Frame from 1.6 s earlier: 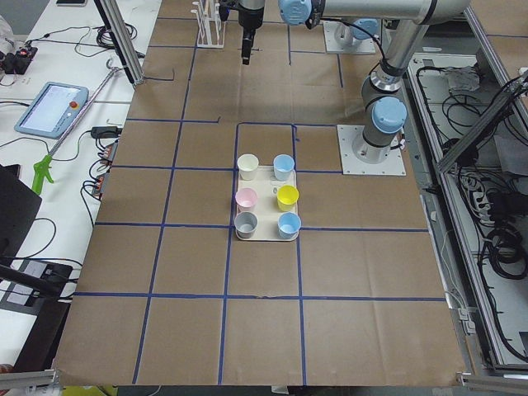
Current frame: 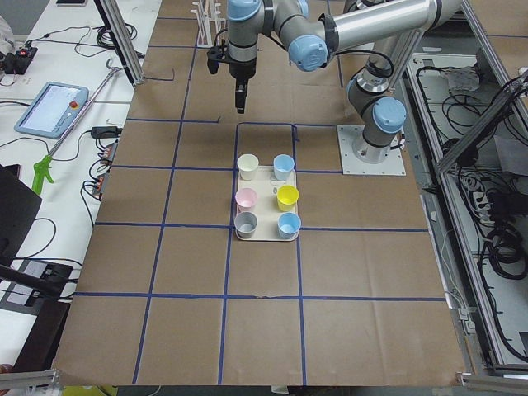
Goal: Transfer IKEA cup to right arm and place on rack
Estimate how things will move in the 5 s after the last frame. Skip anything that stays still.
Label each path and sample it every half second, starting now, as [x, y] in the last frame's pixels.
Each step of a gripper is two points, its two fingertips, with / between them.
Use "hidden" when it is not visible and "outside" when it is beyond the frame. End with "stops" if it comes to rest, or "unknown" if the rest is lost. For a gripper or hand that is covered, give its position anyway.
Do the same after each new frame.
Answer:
cream cup: [248, 166] [248, 166] [248, 166] [248, 166] [248, 166] [247, 165] [245, 158] [244, 152] [229, 119] [222, 87] [216, 57]
robot's left gripper: [241, 112]/[244, 93] [244, 134]/[246, 115] [248, 151]/[250, 133] [251, 162]/[252, 143] [252, 165]/[252, 146] [253, 164]/[253, 154] [252, 160]/[252, 160] [246, 144]/[246, 143] [234, 110]/[234, 109] [217, 69]/[217, 69] [211, 34]/[211, 34]
robot's right gripper: outside [255, 1]/outside [246, 9]/[249, 7] [235, 11]/[240, 14] [233, 13]/[241, 22] [236, 6]/[244, 21] [238, 5]/[246, 20] [238, 3]/[246, 19] outside/[244, 16] outside/[242, 12] outside/[242, 12]

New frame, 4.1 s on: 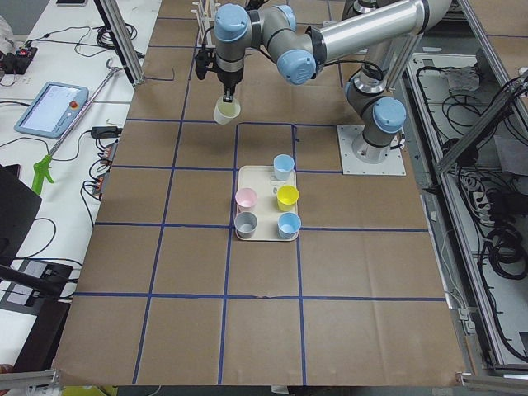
cream cup: [226, 111] [221, 80] [215, 50] [215, 33] [220, 30] [226, 28] stops
robot's left gripper: [230, 102]/[230, 101] [214, 60]/[214, 59] [213, 32]/[214, 31] [232, 33]/[233, 33] [239, 29]/[239, 29] stops
robot's right gripper: outside/[243, 14] outside/[242, 12] outside/[242, 12] outside/[242, 14] [233, 2]/[241, 18] [233, 5]/[242, 22] [231, 9]/[239, 24] [226, 14]/[235, 29] [222, 17]/[231, 32] [221, 22]/[229, 34] [222, 24]/[228, 34]

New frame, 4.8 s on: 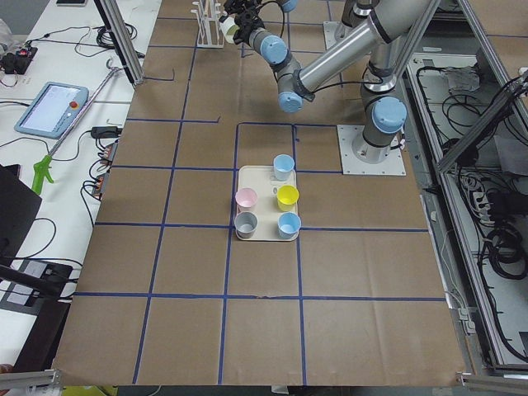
cream cup: [229, 28] [229, 27] [229, 25] [227, 23] [219, 14] [212, 6] [206, 1] hidden hidden hidden [190, 0]
robot's left gripper: [240, 27]/[241, 26] [239, 27]/[240, 26] [234, 31]/[242, 24] [228, 34]/[246, 21] [223, 41]/[240, 26] [211, 64]/[224, 46] [209, 74]/[215, 57] [231, 68]/[234, 52] [243, 71]/[245, 54] [244, 86]/[245, 68] [261, 121]/[261, 101]
robot's right gripper: [222, 24]/[229, 34] [221, 22]/[228, 33] [221, 21]/[227, 32] [219, 20]/[226, 30] [212, 13]/[218, 24] outside/[207, 5] outside outside outside outside outside

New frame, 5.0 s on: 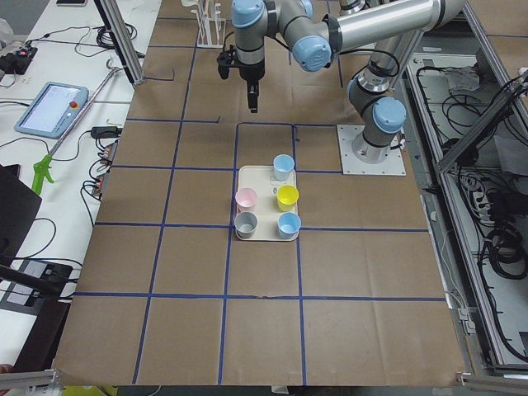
cream cup: [190, 0] [193, 3] [195, 7] [196, 14] [196, 17] stops
light blue cup: [283, 167] [283, 167] [283, 167] [283, 167] [283, 167] [283, 167] [281, 166] [272, 160] [247, 137] [213, 103] [201, 75]
robot's left gripper: [259, 119]/[259, 99] [277, 136]/[277, 116] [284, 146]/[283, 127] [285, 157]/[284, 139] [284, 168]/[283, 150] [285, 171]/[285, 154] [284, 165]/[283, 158] [277, 158]/[277, 157] [254, 134]/[254, 133] [216, 101]/[216, 100] [195, 59]/[196, 59]
robot's right gripper: outside outside [188, 5]/outside [190, 7]/outside [190, 7]/outside outside outside outside outside/[218, 0] outside/[222, 6] outside/[222, 6]

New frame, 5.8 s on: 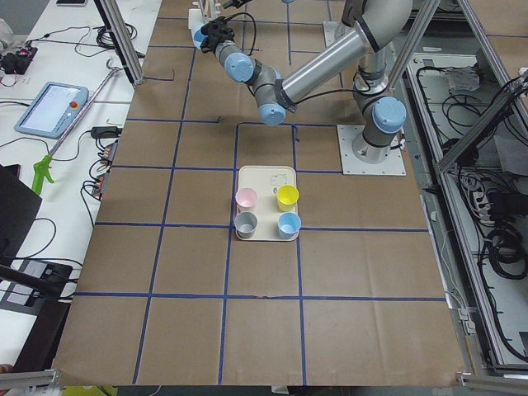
light blue cup: [201, 35] [210, 33] [219, 30] [228, 28] stops
robot's left gripper: [209, 33]/[210, 33] [233, 31]/[233, 30] [238, 28]/[239, 28] stops
robot's right gripper: outside/[224, 7] outside/[229, 15] [225, 4]/[236, 23] [227, 7]/[238, 26] [227, 7]/[238, 26] [226, 9]/[237, 28] [224, 11]/[236, 31] [222, 15]/[233, 35] [219, 17]/[231, 36] stops

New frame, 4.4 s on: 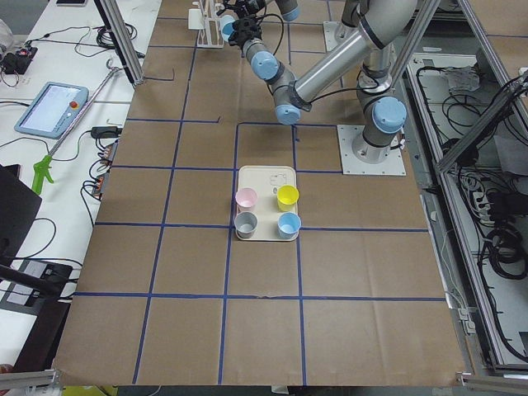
light blue cup: [229, 27] [229, 27] [229, 27] [229, 26] [229, 25] [229, 24] [222, 14] [215, 5] hidden hidden hidden
robot's left gripper: [239, 27]/[239, 27] [239, 27]/[239, 27] [239, 27]/[239, 27] [237, 27]/[239, 26] [231, 30]/[244, 23] [223, 38]/[242, 27] [215, 48]/[234, 35] [191, 68]/[206, 52] [182, 84]/[191, 65] [214, 80]/[220, 63] [240, 70]/[244, 53]
robot's right gripper: [218, 17]/[230, 36] [217, 20]/[229, 38] [218, 25]/[226, 38] [218, 24]/[226, 37] [218, 24]/[226, 37] [216, 23]/[223, 35] [209, 13]/[216, 25] outside/[207, 4] outside outside outside

